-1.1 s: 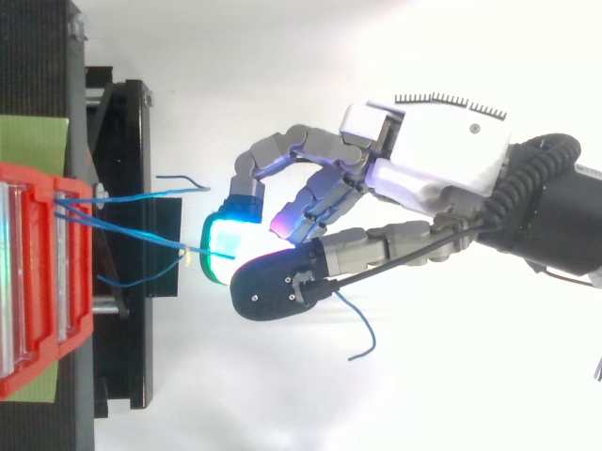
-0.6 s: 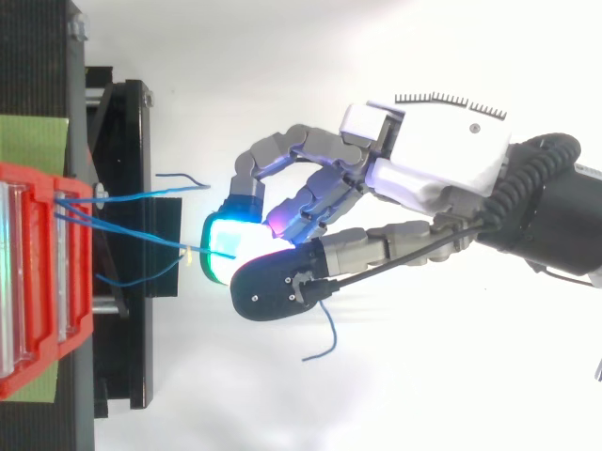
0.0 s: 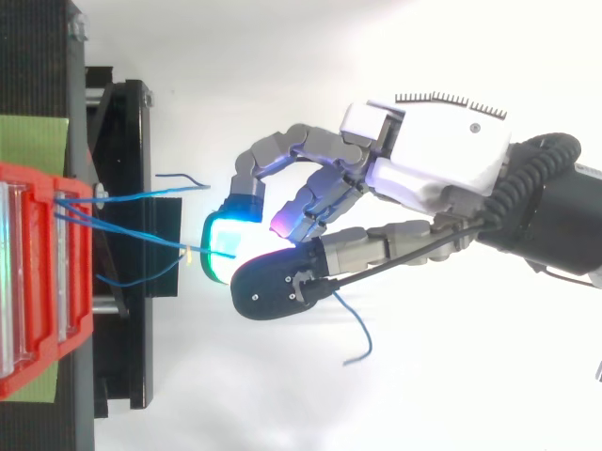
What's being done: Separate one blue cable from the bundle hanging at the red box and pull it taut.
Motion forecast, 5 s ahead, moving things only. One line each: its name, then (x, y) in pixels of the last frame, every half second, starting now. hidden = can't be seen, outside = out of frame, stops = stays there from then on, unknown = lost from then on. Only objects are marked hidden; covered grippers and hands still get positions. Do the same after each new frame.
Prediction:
blue cable: (235, 257) (218, 254) (226, 256) (222, 255) (233, 256) (230, 259) (226, 261) stops

